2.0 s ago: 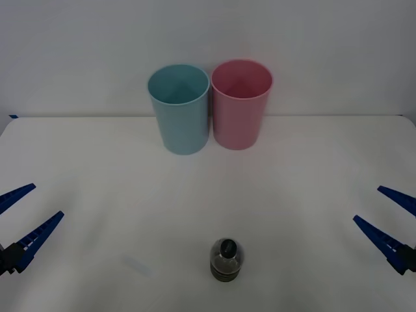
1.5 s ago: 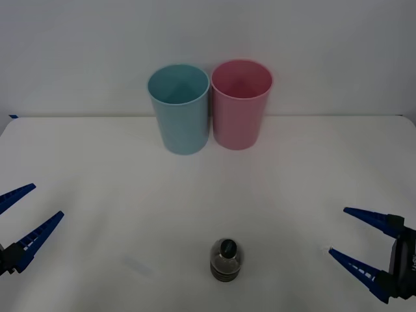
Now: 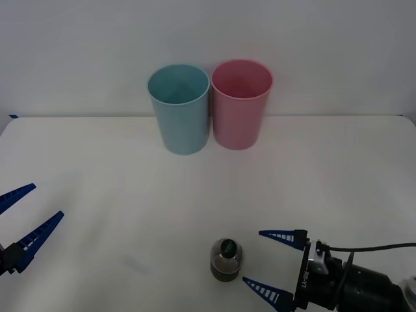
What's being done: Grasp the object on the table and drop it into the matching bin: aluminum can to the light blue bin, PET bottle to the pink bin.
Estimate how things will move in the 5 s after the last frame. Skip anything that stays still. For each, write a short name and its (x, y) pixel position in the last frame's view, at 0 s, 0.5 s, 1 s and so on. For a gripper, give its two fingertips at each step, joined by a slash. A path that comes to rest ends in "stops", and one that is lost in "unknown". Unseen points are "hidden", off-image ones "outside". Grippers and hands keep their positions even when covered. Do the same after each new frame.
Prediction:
PET bottle with black cap: (226, 260) (226, 260) (226, 260) (227, 258) (236, 248) (259, 220) (275, 184) (290, 132) (297, 86) (283, 54) (256, 44)
robot's right gripper: (246, 278)/(261, 236) (229, 283)/(244, 239) (214, 282)/(230, 239) (219, 266)/(224, 251) (227, 253)/(230, 246) (251, 224)/(254, 218) (267, 188)/(271, 183) (284, 133)/(289, 129) (288, 87)/(293, 83) (273, 60)/(278, 57) (245, 50)/(250, 47)

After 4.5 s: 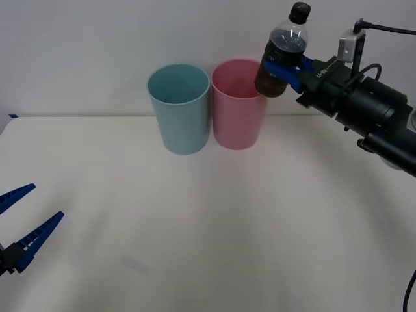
PET bottle with black cap: (282, 52) (255, 43) (250, 37) (249, 49) (240, 102) (233, 111) (233, 115) stops
robot's right gripper: (272, 59)/(276, 56) (245, 49)/(249, 47) (243, 40)/(247, 37) (242, 39)/(248, 35) (231, 47)/(259, 33) (224, 65)/(252, 48) (242, 107)/(269, 83) (271, 157)/(295, 125) (301, 203)/(326, 164) (328, 233)/(354, 195) (344, 246)/(370, 208)

